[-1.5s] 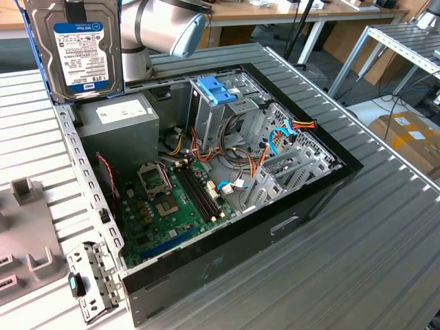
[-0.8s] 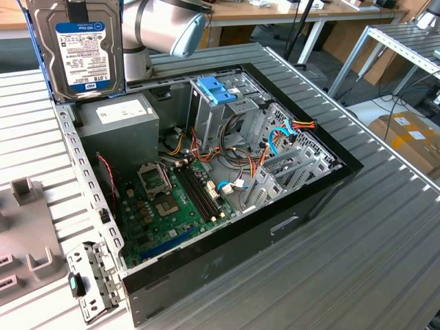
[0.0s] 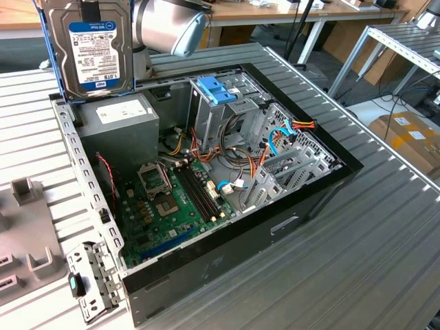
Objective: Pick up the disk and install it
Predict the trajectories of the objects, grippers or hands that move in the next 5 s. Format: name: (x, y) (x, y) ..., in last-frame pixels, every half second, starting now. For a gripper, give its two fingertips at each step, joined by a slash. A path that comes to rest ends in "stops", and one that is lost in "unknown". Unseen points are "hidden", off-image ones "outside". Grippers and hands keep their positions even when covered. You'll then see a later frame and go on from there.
hard disk in blue caddy: (91, 43) (96, 42) (101, 42) (105, 42) (110, 42) (117, 41) (123, 41) (128, 40) (135, 40) (142, 39) (153, 38)
gripper: (85, 16)/(91, 24) (93, 15)/(99, 24) (100, 15)/(106, 23) (105, 14)/(112, 23) (106, 14)/(112, 23) (110, 14)/(116, 23) (118, 14)/(125, 22) (126, 13)/(132, 21) (133, 13)/(140, 21) (141, 12)/(148, 20) (151, 12)/(158, 20)

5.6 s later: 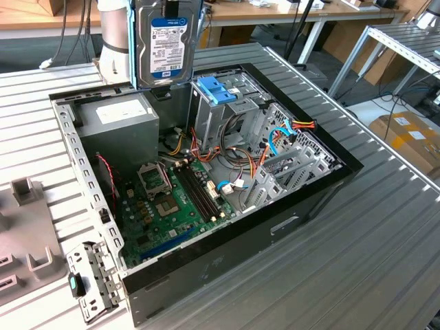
hard disk in blue caddy: (164, 38) (170, 37) (176, 37) (181, 36) (187, 36) (194, 35) (199, 35) (205, 35) (210, 34) (214, 34) (216, 33)
gripper: (162, 11)/(170, 19) (168, 11)/(175, 18) (175, 10)/(183, 18) (181, 10)/(189, 17) (187, 10)/(195, 17) (194, 9)/(202, 16) (200, 9)/(208, 16) (206, 9)/(214, 16) (211, 8)/(219, 15) (215, 8)/(223, 15) (215, 8)/(224, 15)

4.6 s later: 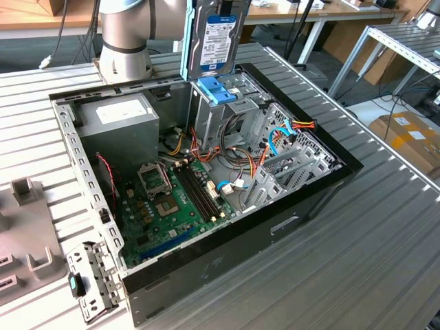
hard disk in blue caddy: (214, 34) (217, 33) (221, 33) (227, 33) (234, 32) (237, 34) (240, 36) (243, 38) (247, 41) (251, 46) (256, 51)
gripper: (215, 8)/(223, 15) (216, 8)/(224, 15) (222, 8)/(230, 14) (230, 7)/(239, 14) (237, 7)/(245, 13) (239, 8)/(248, 14) (242, 10)/(251, 17) (246, 13)/(254, 20) (250, 17)/(259, 23) (253, 20)/(262, 27) (260, 25)/(269, 32)

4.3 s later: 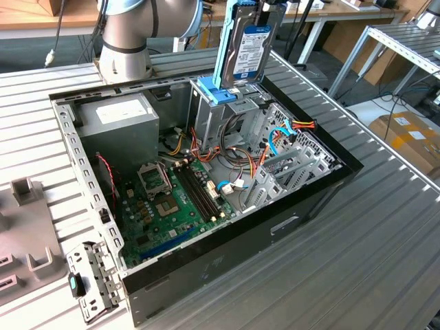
hard disk in blue caddy: (249, 43) (254, 49) (259, 54) (265, 60) (270, 66) (277, 71) (279, 73) (279, 73) (282, 76) (286, 80) (287, 78)
gripper: (252, 18)/(261, 25) (258, 23)/(267, 30) (265, 29)/(275, 37) (272, 34)/(282, 42) (278, 40)/(289, 48) (284, 45)/(295, 53) (286, 46)/(297, 55) (286, 46)/(297, 55) (289, 48)/(300, 57) (293, 52)/(304, 60) (295, 52)/(307, 61)

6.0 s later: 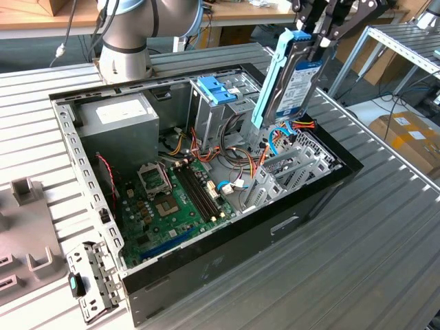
hard disk in blue caddy: (293, 78) (302, 89) (312, 99) (316, 105) (315, 108) (314, 112) (313, 115) (311, 117) (308, 119) (307, 120) (304, 124)
gripper: (301, 49)/(313, 58) (313, 59)/(325, 68) (326, 69)/(339, 79) (333, 77)/(347, 88) (331, 83)/(344, 94) (330, 84)/(344, 94) (328, 86)/(341, 97) (325, 87)/(338, 98) (323, 91)/(336, 101) (322, 91)/(335, 102) (320, 96)/(332, 107)

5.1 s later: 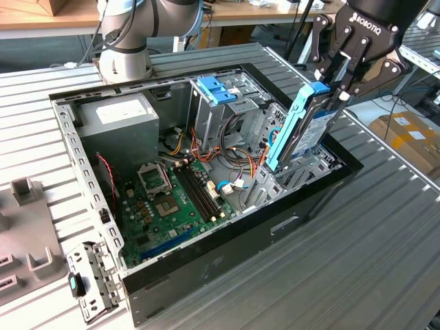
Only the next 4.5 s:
hard disk in blue caddy: (304, 125) (304, 125) (303, 126) (302, 126) (300, 131) (297, 136) (294, 140) (292, 143) (289, 147) (287, 150)
gripper: (319, 97)/(332, 107) (319, 97)/(332, 108) (319, 98)/(331, 108) (318, 98)/(330, 109) (315, 102)/(327, 112) (313, 106)/(324, 117) (309, 113)/(320, 123) (308, 115)/(319, 125) (307, 117)/(318, 127) (303, 123)/(314, 134)

